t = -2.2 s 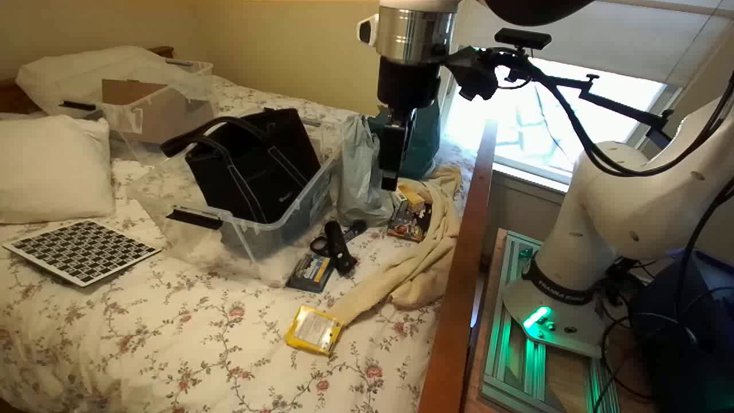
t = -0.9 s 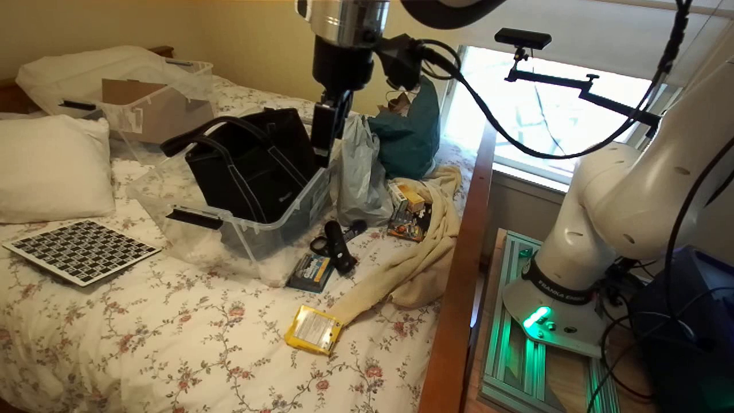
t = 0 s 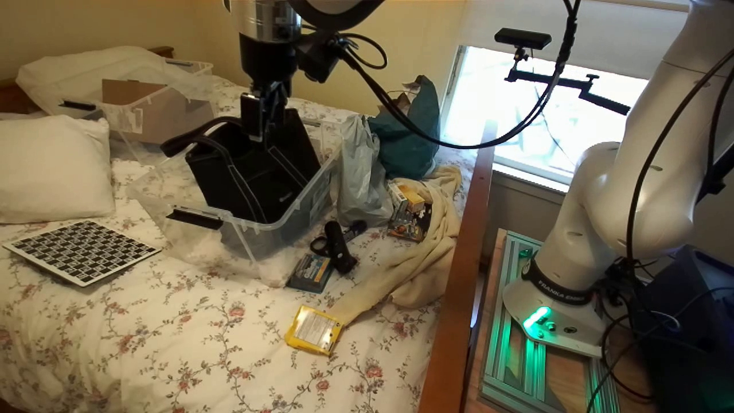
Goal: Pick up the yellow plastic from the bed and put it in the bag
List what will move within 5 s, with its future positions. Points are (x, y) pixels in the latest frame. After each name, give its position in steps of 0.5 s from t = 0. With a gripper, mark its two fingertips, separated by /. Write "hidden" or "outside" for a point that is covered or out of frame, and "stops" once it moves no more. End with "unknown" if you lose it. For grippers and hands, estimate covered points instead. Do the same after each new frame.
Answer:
gripper: (278, 122)/(260, 147) (278, 124)/(257, 149) (271, 127)/(248, 151) (271, 127)/(248, 151) (271, 127)/(248, 151) (270, 128)/(240, 148) (260, 130)/(223, 142) (252, 133)/(214, 146) (252, 133)/(214, 145) (252, 133)/(214, 145) (257, 126)/(220, 137)

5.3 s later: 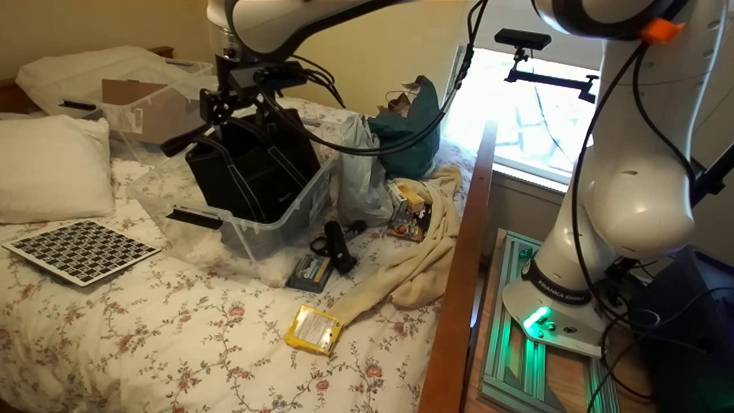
gripper: (259, 124)/(223, 135) (257, 130)/(221, 137) (252, 131)/(216, 135) (260, 133)/(225, 136) (270, 138)/(238, 139) (271, 144)/(240, 143) (269, 152)/(239, 151) (267, 159)/(237, 156) (266, 166)/(245, 165) (260, 161)/(246, 160) (254, 156)/(226, 147)

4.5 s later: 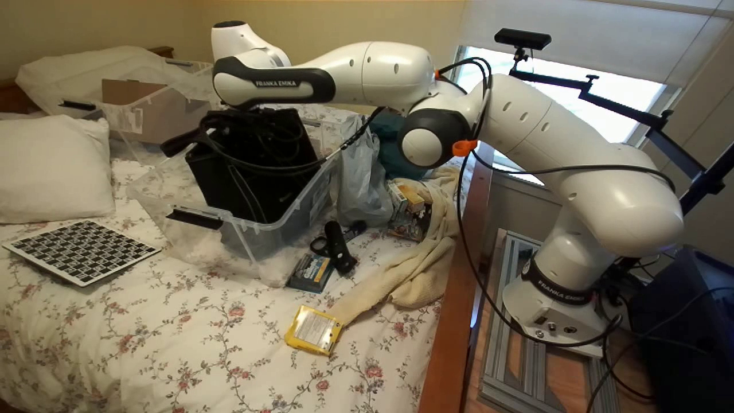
gripper: (261, 162)/(248, 161) (254, 155)/(226, 147) (256, 164)/(227, 156) (266, 175)/(245, 172) (269, 169)/(263, 169) (273, 164)/(272, 164) (267, 155)/(267, 155) (262, 148)/(261, 148) (257, 147)/(256, 147) (254, 149)/(253, 149) (255, 154)/(254, 154)

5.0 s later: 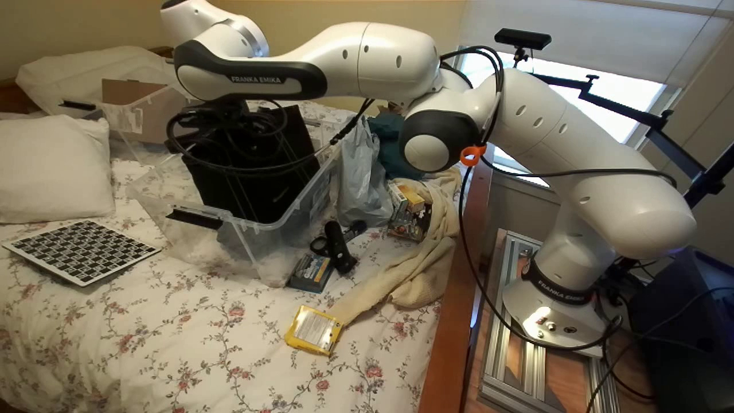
gripper: (255, 154)/(254, 154) (262, 157)/(262, 157) (262, 159)/(262, 159) (264, 163)/(263, 163) (265, 163)/(264, 162) (264, 163)/(264, 163) (265, 162)/(261, 160) (267, 146)/(255, 134) (274, 154)/(254, 138) (261, 153)/(238, 132) (265, 149)/(240, 130)

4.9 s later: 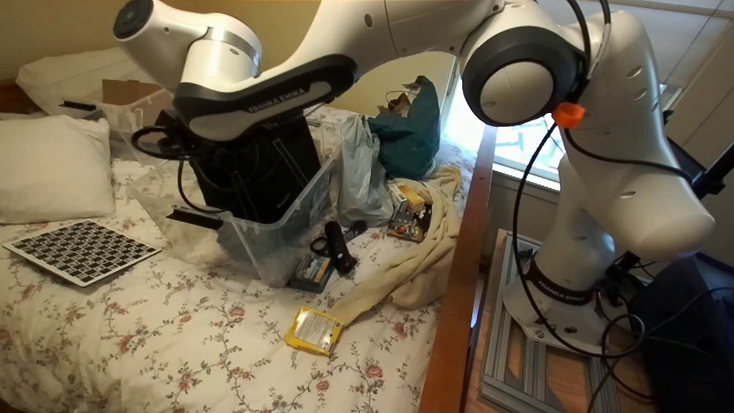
gripper: (263, 152)/(239, 133) (263, 121)/(230, 107) (276, 113)/(240, 103) (297, 109)/(262, 107) (297, 109)/(262, 107) (283, 102)/(243, 106) (281, 110)/(238, 120) (263, 148)/(218, 156) (283, 180)/(245, 197) (290, 187)/(254, 207) (295, 210)/(258, 229)

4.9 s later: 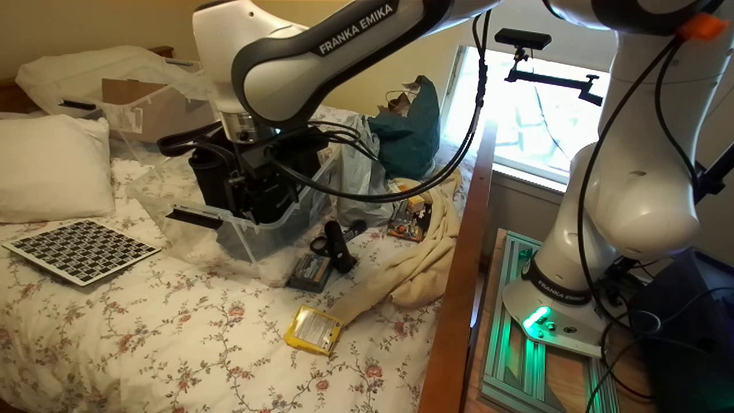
gripper: (294, 199)/(257, 219) (302, 239)/(263, 258) (319, 271)/(282, 294) (329, 280)/(296, 304) (332, 278)/(304, 304) (326, 280)/(303, 307) (309, 281)/(288, 306) (318, 283)/(292, 309) (336, 289)/(305, 317) (343, 284)/(314, 309) (341, 289)/(316, 315)

